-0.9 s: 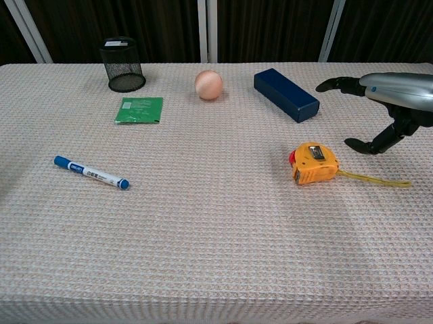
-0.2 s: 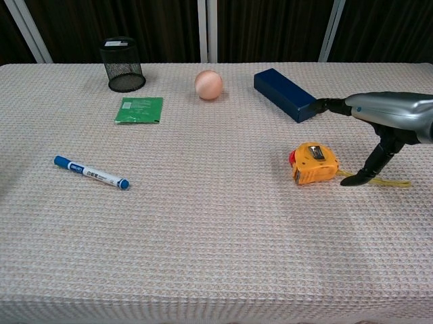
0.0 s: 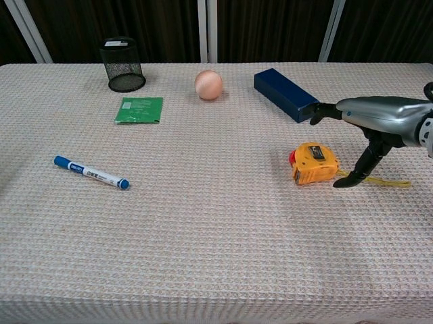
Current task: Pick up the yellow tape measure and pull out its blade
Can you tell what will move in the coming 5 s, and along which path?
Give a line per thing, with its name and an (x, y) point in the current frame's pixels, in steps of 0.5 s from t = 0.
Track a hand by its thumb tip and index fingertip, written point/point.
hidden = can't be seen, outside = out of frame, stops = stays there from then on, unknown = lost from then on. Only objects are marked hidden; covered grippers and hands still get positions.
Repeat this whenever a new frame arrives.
yellow tape measure: (315, 163) (315, 163) (315, 163) (315, 163) (313, 150) (286, 96) (217, 56) (172, 31) (166, 33) (163, 36) (163, 38)
right robot hand: (334, 186)/(301, 112) (325, 184)/(300, 133) (322, 184)/(300, 141) (315, 176)/(297, 145) (312, 162)/(297, 131) (285, 106)/(278, 74) (213, 61)/(221, 33) (168, 33)/(184, 10) (161, 34)/(179, 13) (157, 37)/(176, 16) (156, 39)/(175, 19)
left robot hand: outside outside outside outside outside outside outside (94, 17)/(95, 0) (141, 14)/(138, 0) (154, 12)/(149, 0) (156, 13)/(149, 0)

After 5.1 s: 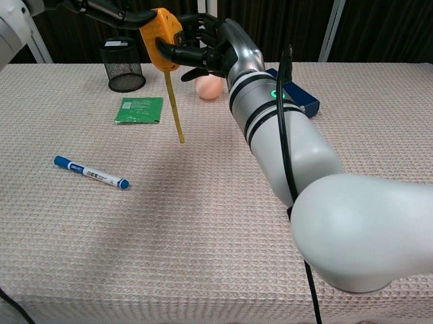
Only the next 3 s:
yellow tape measure: (162, 39) (164, 37) (160, 32) (158, 35) (172, 44) (185, 57) (202, 73)
right robot hand: (156, 40)/(175, 20) (159, 39)/(177, 20) (155, 40)/(173, 21) (156, 44)/(173, 23) (173, 52)/(187, 28) (189, 63)/(200, 42) (208, 80)/(216, 59)
left robot hand: (157, 14)/(149, 0) (160, 14)/(146, 7) (149, 0)/(141, 0) (135, 0)/(138, 0) outside outside outside

